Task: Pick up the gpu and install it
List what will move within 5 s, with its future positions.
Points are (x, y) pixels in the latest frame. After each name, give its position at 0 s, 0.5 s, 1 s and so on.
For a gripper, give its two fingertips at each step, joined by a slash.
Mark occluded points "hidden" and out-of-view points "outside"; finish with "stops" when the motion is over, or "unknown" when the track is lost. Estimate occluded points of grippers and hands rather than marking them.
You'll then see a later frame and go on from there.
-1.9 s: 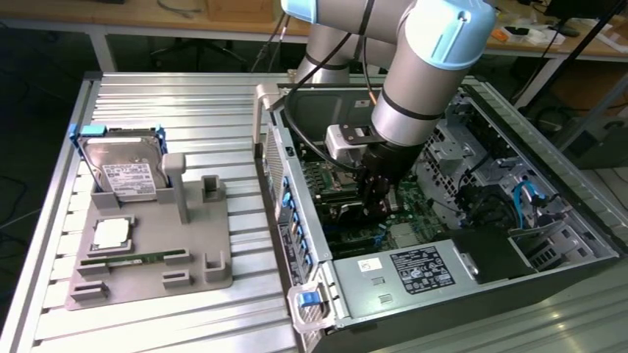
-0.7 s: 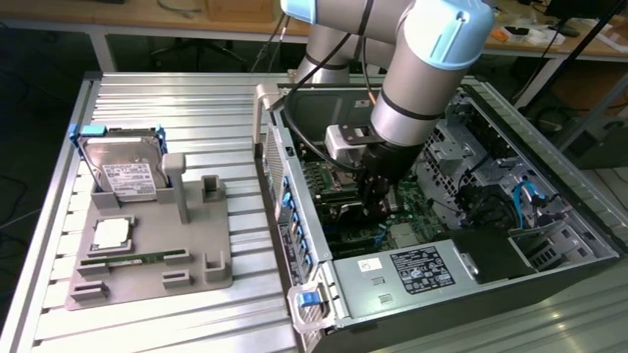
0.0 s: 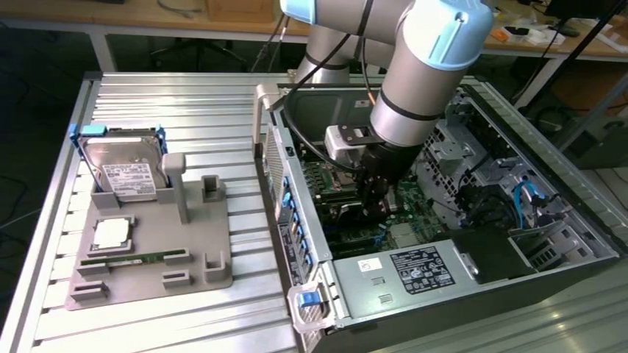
gripper: (356, 209)/(359, 218) (354, 204)/(361, 222) (356, 197)/(365, 218) (359, 190)/(368, 212) (362, 197)/(366, 206) (363, 201)/(364, 202) stops

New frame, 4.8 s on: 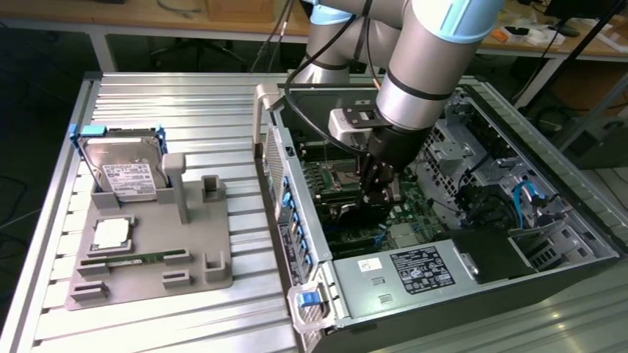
gripper: (362, 204)/(363, 204) (362, 206)/(362, 206) (363, 203)/(363, 203) (359, 201)/(359, 201) (353, 200)/(354, 200) (347, 197)/(347, 198) (338, 197)/(338, 197) (324, 195)/(324, 196) (317, 195)/(317, 195) (310, 195)/(310, 195) (308, 195)/(308, 196)

